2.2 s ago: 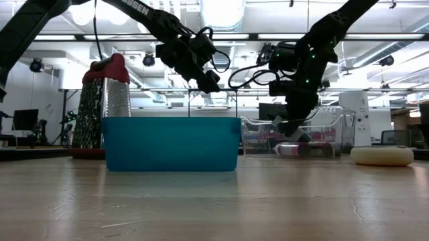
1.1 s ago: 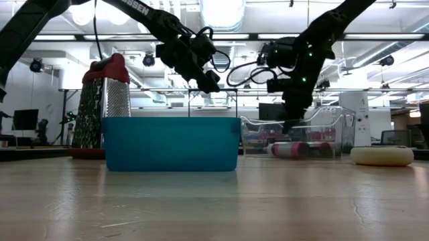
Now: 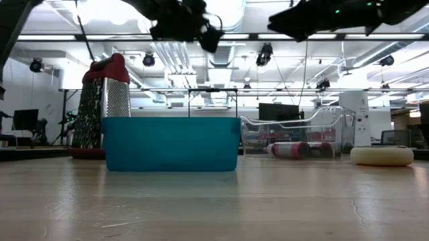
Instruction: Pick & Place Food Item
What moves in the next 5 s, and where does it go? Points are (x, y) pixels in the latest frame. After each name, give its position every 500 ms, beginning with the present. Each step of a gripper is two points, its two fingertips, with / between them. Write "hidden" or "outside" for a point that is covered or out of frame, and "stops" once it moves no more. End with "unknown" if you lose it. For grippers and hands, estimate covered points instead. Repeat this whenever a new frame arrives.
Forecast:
robot's left gripper: (224, 34)/(208, 23) (202, 2)/outside outside (156, 14)/(143, 1) (135, 45)/(127, 33) (133, 49)/(122, 36) (129, 45)/(119, 37) (109, 54)/(88, 37) (101, 67)/(70, 46) (95, 81)/(61, 56) (108, 66)/(79, 49)
robot's right gripper: (268, 22)/(267, 28) (292, 14)/(285, 22) (307, 14)/(298, 22) (317, 10)/(306, 20) (326, 6)/(314, 17) (332, 16)/(319, 27) (339, 2)/(323, 15) outside/(332, 10) outside/(335, 11) outside/(335, 11) outside/(337, 10)

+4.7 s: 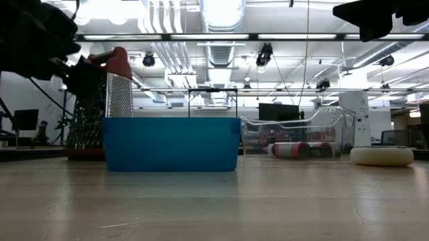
robot's left gripper: (106, 72)/(76, 50) (106, 78)/(79, 65) (88, 67)/(56, 51) (102, 63)/(78, 50) (109, 70)/(92, 62) (108, 72)/(91, 64) (108, 72)/(91, 64) (108, 72)/(91, 64) (108, 72)/(91, 63) (108, 71)/(91, 62) (107, 70)/(89, 61)
robot's right gripper: outside/(335, 12) outside/(340, 9) outside/(345, 11) outside/(341, 11) (353, 29)/(344, 41) (380, 77)/(371, 83) (390, 100)/(379, 105) (384, 107)/(375, 113) (394, 116)/(380, 122) (383, 133)/(375, 135) (376, 135)/(376, 137)

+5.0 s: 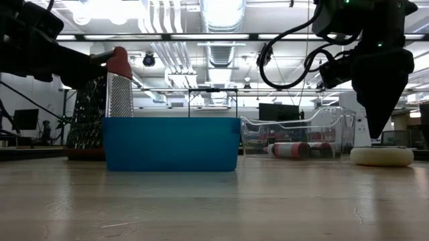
tan bagel: (382, 156) (382, 156) (382, 156) (383, 156) (382, 157) (381, 157) (380, 157) (378, 157) (366, 150) (342, 134) (331, 126)
robot's right gripper: (376, 135)/(376, 137) (375, 136)/(380, 139) (386, 154)/(388, 153) (383, 168)/(385, 164) (382, 165)/(383, 163) (380, 164)/(381, 163) (380, 164)/(380, 163) (380, 164)/(380, 164) (363, 155)/(364, 155) (332, 131)/(333, 133) (329, 128)/(329, 131)

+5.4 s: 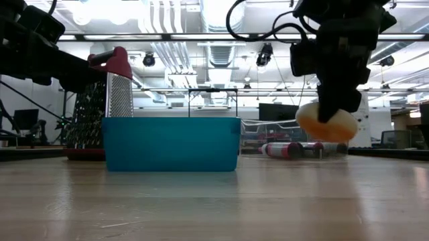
tan bagel: (326, 123) (319, 113) (297, 94) (266, 56) (241, 23) (241, 14) (266, 29) (303, 27) (330, 29) (358, 48) (402, 56)
robot's right gripper: (323, 121)/(323, 125) (316, 110)/(315, 115) (295, 88)/(293, 94) (266, 50)/(263, 56) (239, 19)/(237, 23) (236, 10)/(234, 13) (258, 30)/(257, 31) (299, 26)/(297, 28) (329, 21)/(324, 24) (360, 44)/(354, 48) (423, 53)/(415, 58)

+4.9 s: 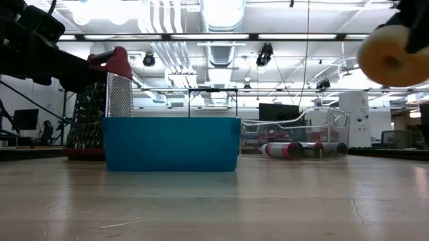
tan bagel: (395, 56) (428, 55) hidden hidden hidden hidden hidden hidden hidden hidden hidden
robot's left gripper: (107, 76)/(89, 66) (107, 76)/(89, 67) (107, 76)/(89, 67) (107, 76)/(89, 67) (107, 76)/(89, 67) (107, 76)/(89, 67) (107, 76)/(89, 67) (107, 76)/(89, 67) (107, 75)/(89, 67) (108, 71)/(90, 61) (110, 60)/(94, 49)
robot's right gripper: (406, 53)/(400, 57) outside outside outside outside outside outside outside outside/(406, 48) (302, 64)/(301, 65) (241, 93)/(241, 93)

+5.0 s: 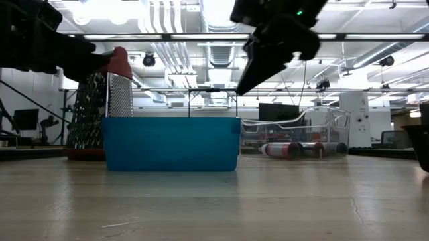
robot's left gripper: (110, 60)/(94, 49) (113, 56)/(100, 45) (114, 57)/(101, 47) (115, 53)/(102, 42) (133, 47)/(125, 40) (164, 69)/(165, 73) (189, 85)/(190, 90) (194, 105)/(194, 104) (196, 123)/(196, 121) (195, 136)/(195, 135) (193, 146)/(193, 145)
robot's right gripper: (241, 93)/(241, 93) (214, 120)/(214, 120) (220, 124)/(220, 124) (297, 80)/(297, 80) (246, 61)/(246, 61) (267, 70)/(264, 72) (295, 61)/(288, 63) (298, 32)/(290, 38) (297, 27)/(290, 32) (298, 29)/(290, 33) (299, 31)/(291, 35)

